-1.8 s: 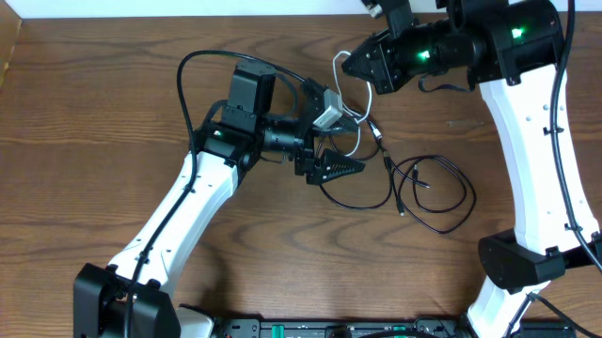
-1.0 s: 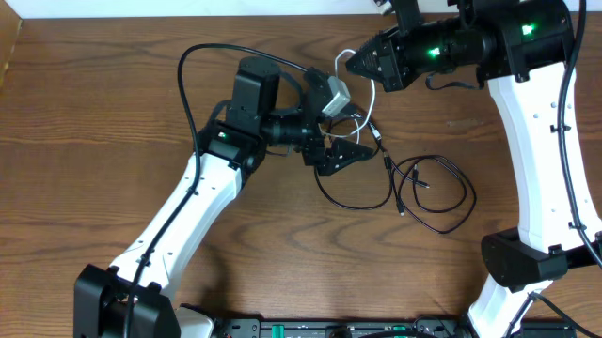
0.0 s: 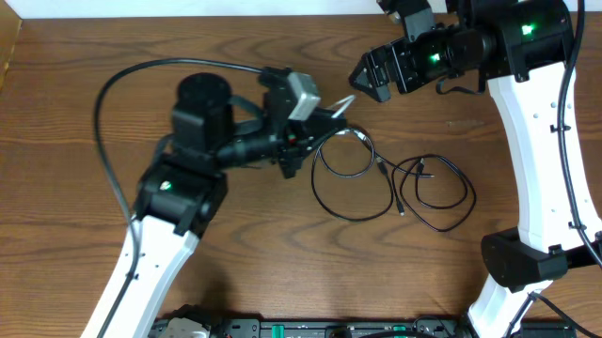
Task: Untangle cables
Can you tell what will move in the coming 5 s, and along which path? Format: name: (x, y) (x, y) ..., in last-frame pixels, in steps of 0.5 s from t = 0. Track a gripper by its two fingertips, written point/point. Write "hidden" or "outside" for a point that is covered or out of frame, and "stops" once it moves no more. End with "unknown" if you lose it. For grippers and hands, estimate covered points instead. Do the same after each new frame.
white cable: (339, 122) (314, 131) (300, 132) (297, 128) (290, 125) (280, 122) (238, 126) (195, 131) (191, 124) (210, 121) (204, 130)
black cable: (357, 170) (357, 182) (360, 193) (360, 191) (359, 188) (357, 186) (377, 173) (397, 161) (391, 157) (362, 166) (357, 171)
black USB cable: (435, 190) (435, 190) (435, 190) (435, 190) (435, 190) (435, 190) (446, 189) (457, 188) (459, 186) (450, 182) (448, 179)
robot's left gripper: (345, 119)/(346, 121) (308, 105)/(309, 107) (288, 72)/(289, 74) (284, 69)/(286, 71) (284, 65)/(285, 67) (273, 65)/(275, 67) (231, 60)/(233, 62) (165, 49)/(167, 50) (170, 55)/(172, 56) (177, 61)/(179, 62) (184, 66)/(186, 68)
robot's right gripper: (354, 81)/(397, 62) (370, 98)/(415, 82) (346, 159)/(365, 135) (332, 185)/(350, 159) (331, 179)/(358, 155) (350, 162)/(388, 148) (422, 153)/(466, 155) (446, 153)/(490, 163) (390, 141)/(430, 145) (338, 151)/(376, 146) (332, 144)/(362, 124)

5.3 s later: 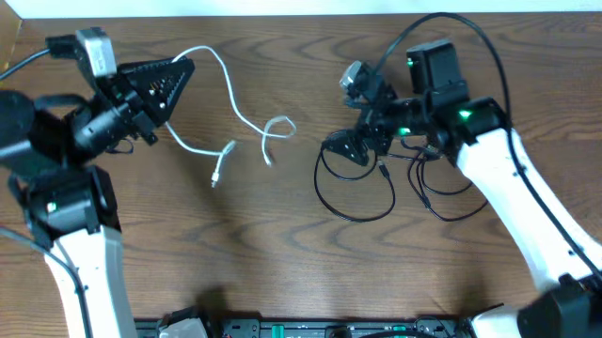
white cable: (224, 120) (235, 137) (275, 147) (286, 158) (303, 148) (323, 134) (341, 125) (396, 117) (473, 104) hidden hidden
robot's left gripper: (191, 63)/(192, 64) (248, 82)/(248, 83) (286, 99)/(286, 100) (297, 104)/(297, 106) (306, 109)/(306, 110) (312, 110)/(312, 112) (309, 90)/(314, 130) (309, 110)/(315, 145) (309, 112)/(315, 149) (303, 114)/(315, 147) (298, 133)/(313, 164)
robot's right gripper: (325, 144)/(343, 105) (318, 149)/(323, 100) (316, 144)/(320, 92) (315, 140)/(319, 87) (307, 134)/(308, 88) (322, 106)/(322, 106) (350, 91)/(350, 91) (403, 71)/(403, 71) (510, 59)/(510, 59) outside outside

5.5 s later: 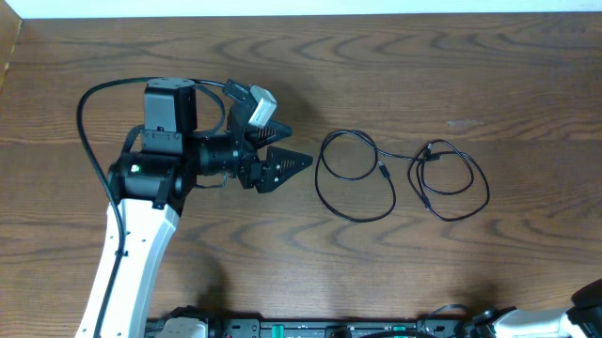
robot's left gripper: (294, 132)/(311, 160) (295, 131)/(312, 157) (317, 142)/(331, 173) (323, 145)/(335, 178) (322, 144)/(335, 178) (322, 144)/(335, 178) (322, 144)/(335, 178) (322, 144)/(335, 178) (322, 144)/(335, 179) (322, 147)/(335, 181) (285, 128)/(319, 161)
robot's right gripper: outside outside outside outside outside outside outside outside outside outside (565, 99)/outside

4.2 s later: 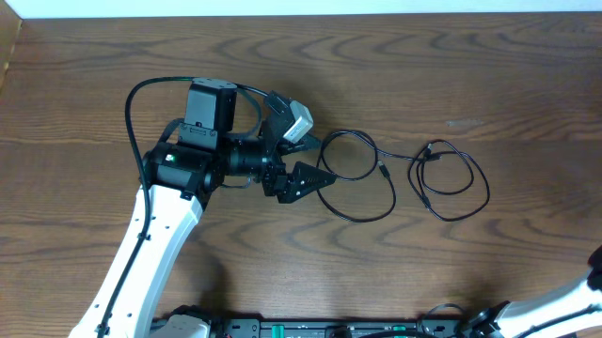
black USB cable: (448, 179) (448, 179) (448, 179) (448, 179) (448, 179) (448, 179) (448, 179) (448, 179) (444, 181) (425, 187) (414, 189)
robot's left gripper: (322, 145)/(335, 179) (315, 143)/(332, 177) (264, 126)/(306, 147) (237, 144)/(285, 146) (222, 147)/(271, 146) (232, 138)/(280, 142) (248, 141)/(293, 151) (248, 144)/(293, 154) (248, 148)/(293, 156) (248, 149)/(293, 157) (247, 154)/(292, 162)
robot's right gripper: outside outside (515, 103)/(561, 120) (461, 120)/(512, 135) (419, 155)/(465, 164) (397, 177)/(439, 171) (398, 187)/(436, 183) (406, 190)/(445, 192) (397, 187)/(434, 190) (365, 194)/(395, 190) (381, 198)/(381, 198)

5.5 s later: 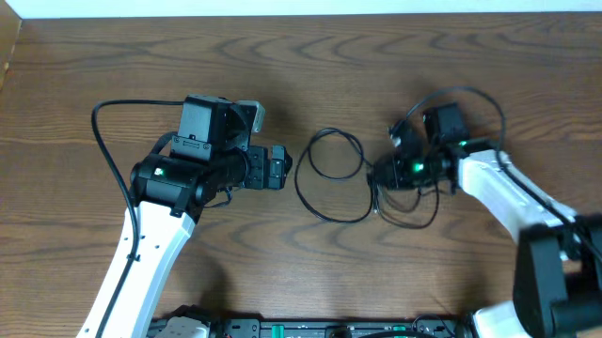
black USB cable: (404, 190) (402, 183) (399, 176) (397, 169) (395, 167) (395, 167) (392, 161) (388, 158) (371, 162) (350, 167) (333, 171)
robot's left gripper: (247, 157)/(292, 163) (271, 157)/(311, 164) (283, 153)/(320, 164) (334, 147)/(351, 163) (385, 152)/(393, 180) (398, 118)/(428, 140) (411, 119)/(413, 120) (399, 108)/(400, 109) (348, 78)/(350, 79) (340, 87)/(341, 88) (340, 92)/(341, 94)
robot's right gripper: (373, 179)/(373, 179) (387, 136)/(387, 136) (410, 112)/(410, 112) (410, 105)/(410, 105) (405, 96)/(405, 96) (400, 97)/(400, 97) (415, 92)/(415, 92) (422, 100)/(454, 104) (409, 152)/(444, 130) (368, 167)/(387, 133) (362, 140)/(362, 140)

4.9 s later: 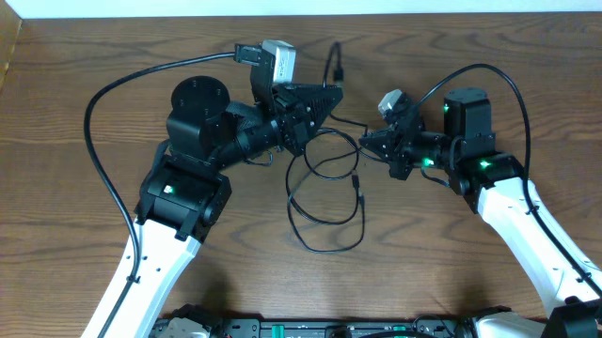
black USB cable: (333, 171) (333, 169) (342, 160) (358, 160) (355, 174) (350, 184) (350, 186) (349, 189) (343, 195) (337, 201) (334, 205)
robot's left gripper: (340, 91)/(341, 92) (335, 101)/(338, 103) (322, 114)/(328, 117) (315, 130)/(321, 132) (336, 117)/(339, 119) (338, 114)/(341, 116) (318, 132)/(322, 133) (310, 145)/(314, 146) (307, 149)/(311, 150) (306, 154)/(310, 155) (306, 155)/(310, 156)
robot's right gripper: (361, 140)/(361, 140) (377, 131)/(377, 131) (394, 123)/(394, 123) (414, 122)/(414, 122) (392, 144)/(427, 114) (377, 160)/(409, 144) (363, 174)/(400, 171) (365, 182)/(402, 184) (352, 170)/(386, 167) (347, 181)/(368, 180) (363, 212)/(363, 212)

